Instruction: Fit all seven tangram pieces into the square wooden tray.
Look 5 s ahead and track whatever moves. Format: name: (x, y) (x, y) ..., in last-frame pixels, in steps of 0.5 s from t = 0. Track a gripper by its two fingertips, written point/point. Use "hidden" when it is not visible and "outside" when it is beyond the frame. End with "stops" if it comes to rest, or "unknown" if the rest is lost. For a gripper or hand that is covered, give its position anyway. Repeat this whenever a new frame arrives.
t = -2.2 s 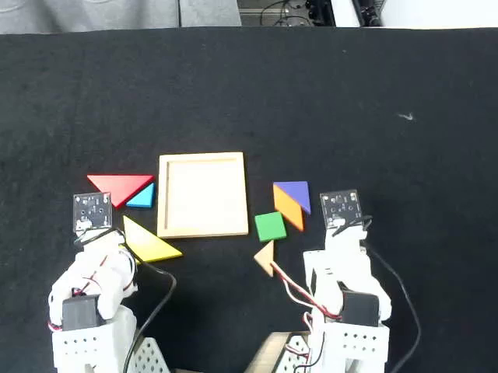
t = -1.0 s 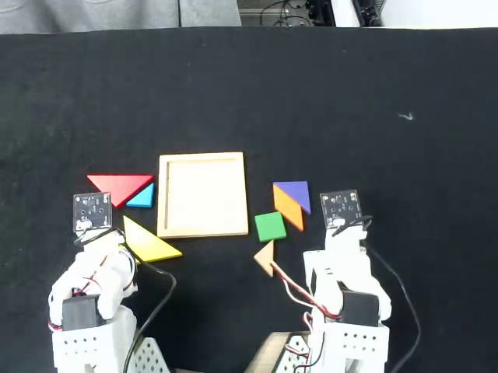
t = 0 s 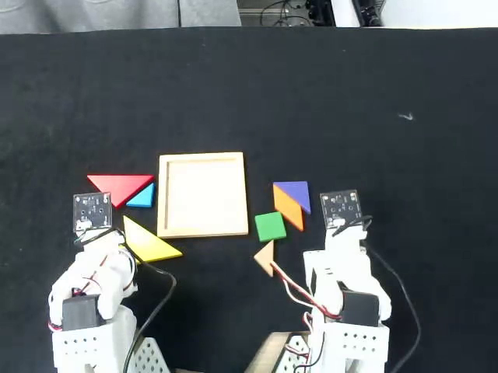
left gripper: (114, 239)/(107, 239) (114, 239)/(107, 239) (108, 233)/(102, 233) (95, 200)/(87, 203) (107, 168)/(97, 172) (119, 152)/(103, 163) (130, 161)/(103, 182) (136, 169)/(103, 198) (133, 178)/(103, 208) (130, 188)/(103, 219) (129, 187)/(103, 218)
right gripper: (331, 220)/(337, 219) (326, 219)/(332, 218) (319, 215)/(326, 214) (305, 198)/(311, 196) (289, 184)/(296, 182) (279, 188)/(287, 185) stops

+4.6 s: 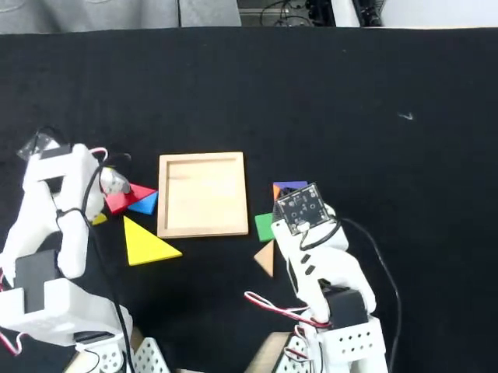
red triangle: (122, 194) (123, 196) (124, 198) (125, 192) (126, 188) (127, 190) (128, 192) (128, 194) (127, 191) (131, 184) (141, 176)
square wooden tray: (202, 195) (202, 195) (202, 195) (203, 195) (204, 195) (205, 195) (205, 194) (205, 194) (205, 194) (206, 194) (215, 194)
left gripper: (129, 190)/(103, 221) (130, 186)/(103, 217) (130, 183)/(104, 214) (128, 164)/(102, 194) (129, 156)/(101, 185) (135, 168)/(106, 198) (138, 177)/(108, 209) (139, 183)/(110, 214) (139, 183)/(111, 212) (136, 176)/(113, 201) (138, 170)/(123, 185)

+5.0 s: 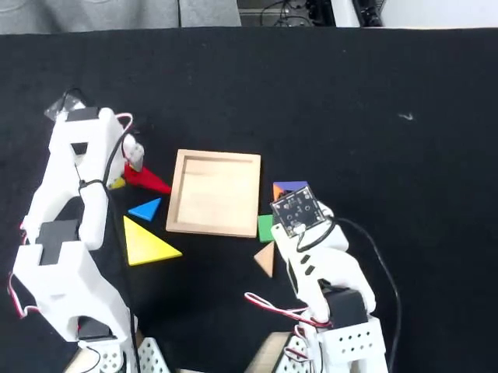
red triangle: (141, 176) (146, 173) (163, 172) (180, 171) (187, 176) (191, 182) (166, 183) (157, 191) (158, 192) (167, 191) (170, 191)
square wooden tray: (215, 194) (215, 194) (215, 194) (215, 194) (215, 194) (215, 194) (201, 190) (193, 191) stops
left gripper: (138, 170)/(123, 185) (143, 163)/(132, 173) (166, 164)/(154, 168) (189, 164)/(175, 162) (196, 171)/(182, 169) (198, 180)/(185, 179) (173, 179)/(159, 180) (167, 186)/(149, 188) (173, 186)/(152, 188) (200, 177)/(178, 178) (219, 178)/(198, 177)
right gripper: (282, 193)/(289, 190) (282, 193)/(289, 190) (299, 188)/(307, 186) (317, 183)/(325, 181) (322, 181)/(330, 180) stops

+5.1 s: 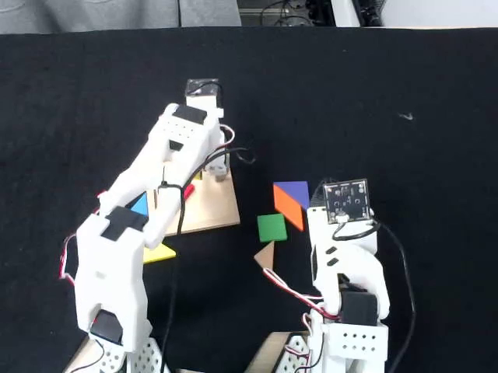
red triangle: (170, 191) (165, 199) (161, 198) stops
blue triangle: (139, 209) (138, 208) (134, 211) (132, 212) hidden (131, 212) stops
yellow triangle: (140, 247) (138, 249) (135, 250) (133, 251) (133, 251) (133, 251) (133, 251) (132, 252) (126, 253) (118, 255) (113, 256)
left gripper: (220, 180)/(199, 179) (206, 191)/(187, 190) (179, 187)/(158, 185) (153, 212)/(128, 209) (144, 246)/(106, 257) (152, 243)/(98, 269) (148, 251)/(95, 274) (152, 252)/(101, 278) (148, 251)/(99, 277) (119, 241)/(70, 273) (114, 238)/(62, 267)

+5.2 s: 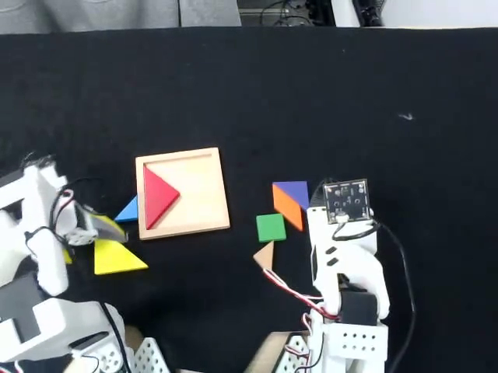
blue triangle: (129, 212) (129, 212) (129, 212) (129, 200) (129, 197) stops
yellow triangle: (113, 256) (113, 256) (114, 248) (99, 217) (96, 209) (97, 206) (97, 206) (97, 206) (96, 207) (93, 210) (93, 212)
left gripper: (127, 240)/(70, 263) (133, 274)/(85, 269) (144, 293)/(100, 267) (128, 248)/(80, 241) (124, 226)/(74, 235) (122, 209)/(72, 235) (115, 202)/(69, 234) (107, 199)/(66, 233) (102, 197)/(65, 230) (102, 197)/(65, 226) (104, 191)/(67, 217)
right gripper: (323, 181)/(331, 180) (318, 181)/(326, 180) (318, 181)/(326, 180) (318, 181)/(326, 180) (316, 183)/(324, 181) (313, 185)/(321, 183) stops

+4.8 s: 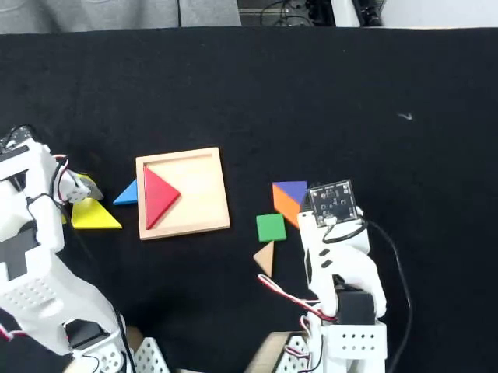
yellow triangle: (91, 212) (97, 211) (97, 211) (93, 213) (97, 210) (96, 211) (96, 216) (96, 221) stops
left gripper: (103, 197)/(65, 224) (107, 180)/(72, 207) (111, 200)/(71, 233) (106, 202)/(71, 231) (108, 200)/(75, 226) (107, 182)/(71, 205) (108, 194)/(73, 216) (109, 205)/(75, 226) (103, 207)/(63, 225) (105, 225)/(60, 236) (113, 248)/(69, 258)

